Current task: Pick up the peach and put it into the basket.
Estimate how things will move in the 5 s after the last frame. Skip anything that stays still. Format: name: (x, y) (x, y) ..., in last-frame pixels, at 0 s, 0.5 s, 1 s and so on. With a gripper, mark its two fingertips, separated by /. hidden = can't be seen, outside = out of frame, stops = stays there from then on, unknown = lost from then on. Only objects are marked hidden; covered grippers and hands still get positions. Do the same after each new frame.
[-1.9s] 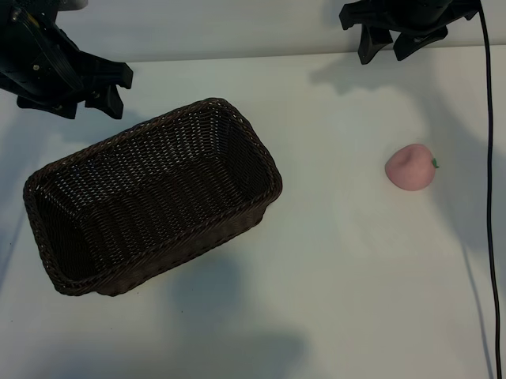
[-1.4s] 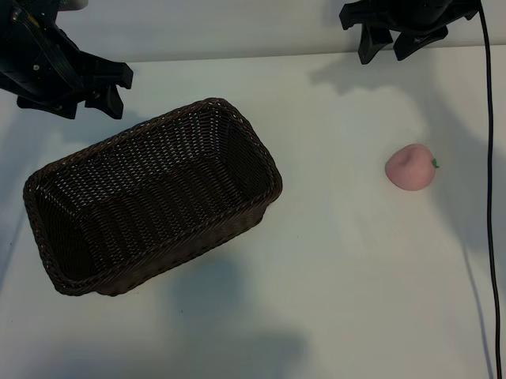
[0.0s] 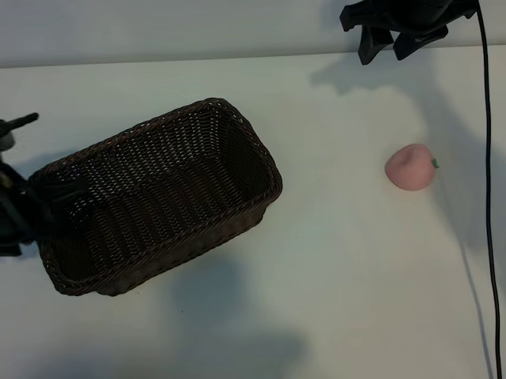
dark brown wicker basket: (153, 197) (160, 193) (181, 183) (187, 177) (183, 152) (198, 127) (237, 138) (241, 139) (244, 141) stops
robot's left gripper: (11, 248)/(57, 231) (66, 248)/(104, 231) (88, 234)/(102, 228) (99, 219)/(110, 214) (80, 168)/(91, 164) (104, 129)/(114, 126) (157, 141)/(166, 140) (166, 153)/(175, 150) (154, 157)/(187, 149) (95, 116)/(137, 112) (62, 91)/(107, 90)

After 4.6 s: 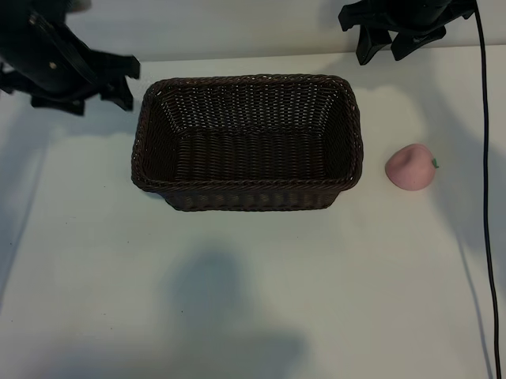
pink peach: (410, 167) (410, 167) (410, 167) (410, 167) (410, 167) (410, 167) (410, 167) (410, 167) (410, 167) (412, 165) (413, 102)
robot's left gripper: (89, 108)/(132, 105) (54, 94)/(99, 93) (31, 95)/(74, 92) (94, 90)/(133, 87) (108, 92)/(146, 88) (111, 86)/(149, 82) (111, 85)/(149, 81) stops
robot's right gripper: (358, 59)/(390, 56) (357, 59)/(389, 56) (357, 59)/(388, 56) (356, 59)/(388, 56) (356, 59)/(388, 56) (364, 59)/(396, 55) (398, 93)/(432, 87) (405, 133)/(438, 128) (394, 149)/(427, 145) (405, 161)/(411, 161) (417, 89)/(420, 89)

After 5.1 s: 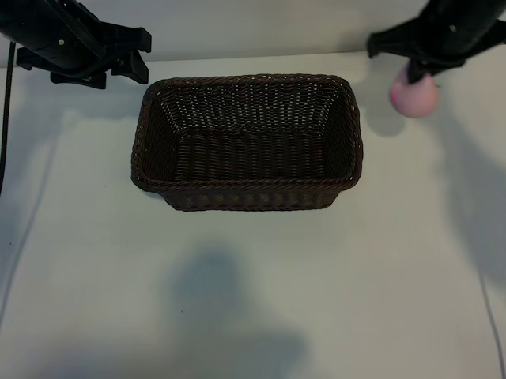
pink peach: (414, 92) (323, 117) (293, 144) (287, 164) (285, 168) stops
robot's right gripper: (410, 79)/(413, 79) (313, 98)/(316, 97) (278, 131)/(281, 130) (268, 156)/(277, 153) (249, 128)/(283, 117) (304, 55)/(339, 48) (370, 30)/(405, 27) (365, 30)/(400, 28) (363, 51)/(397, 47) (368, 60)/(402, 56) (368, 60)/(402, 56)

